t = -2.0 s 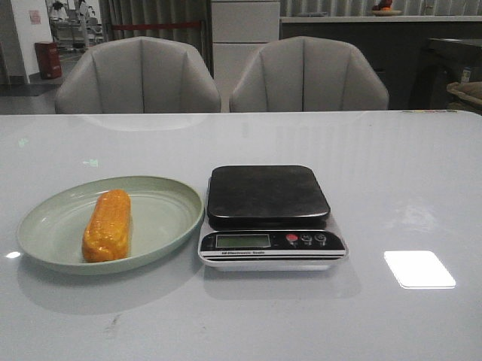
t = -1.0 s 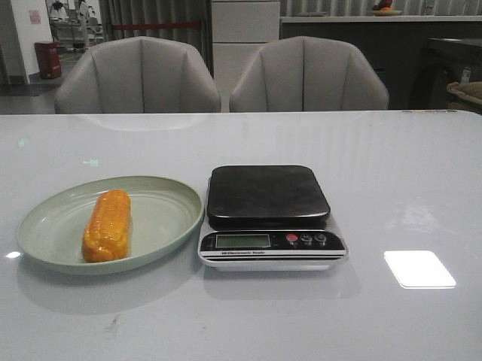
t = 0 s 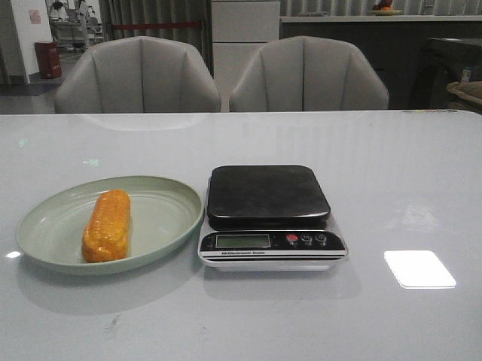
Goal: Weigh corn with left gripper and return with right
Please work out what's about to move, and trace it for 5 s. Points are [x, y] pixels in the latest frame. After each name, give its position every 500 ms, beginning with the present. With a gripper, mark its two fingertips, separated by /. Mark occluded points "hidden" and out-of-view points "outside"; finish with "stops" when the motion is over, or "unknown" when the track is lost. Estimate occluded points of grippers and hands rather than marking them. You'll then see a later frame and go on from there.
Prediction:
orange corn cob: [107, 226] [107, 226] [107, 226] [107, 226] [108, 227] [111, 226] [170, 167] [238, 132] [258, 169] [263, 186] [267, 189]
robot's left gripper: outside outside outside outside/[58, 119] [97, 201]/[150, 199] [116, 247]/[154, 247] [181, 180]/[206, 179] [251, 145]/[277, 141] [272, 189]/[298, 185] [264, 191]/[308, 185] [247, 107]/[283, 104]

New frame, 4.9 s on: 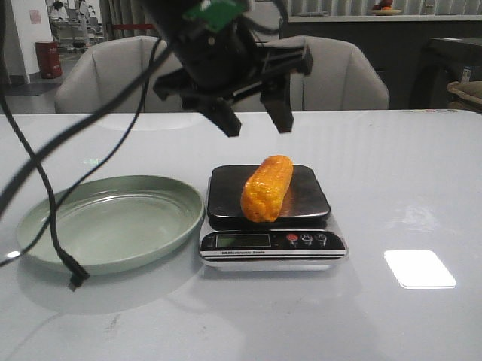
robot's left gripper: [256, 141]/[296, 138] [171, 55]/[208, 52] outside outside outside outside outside outside outside outside outside
robot's right gripper: outside outside outside outside outside outside outside outside outside outside [297, 90]/[349, 92]

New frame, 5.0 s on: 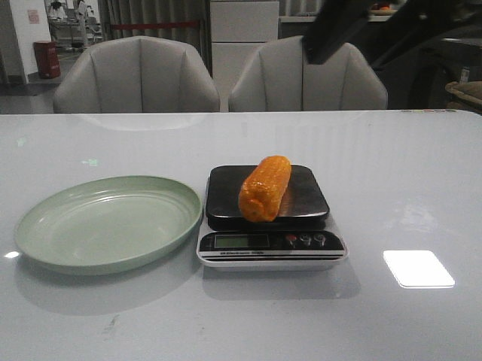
orange corn cob: [267, 189] [266, 189] [266, 189] [221, 194] [167, 200] [113, 207] [106, 222] [97, 225] [88, 226] stops
robot's right gripper: [307, 82]/[360, 84] [244, 121]/[292, 128] [250, 179]/[296, 185] [241, 203]/[283, 210] [152, 163]/[196, 173] [88, 214]/[134, 225] [89, 209]/[141, 222] [176, 135]/[228, 140] [261, 115]/[311, 115] [346, 91]/[402, 89] outside

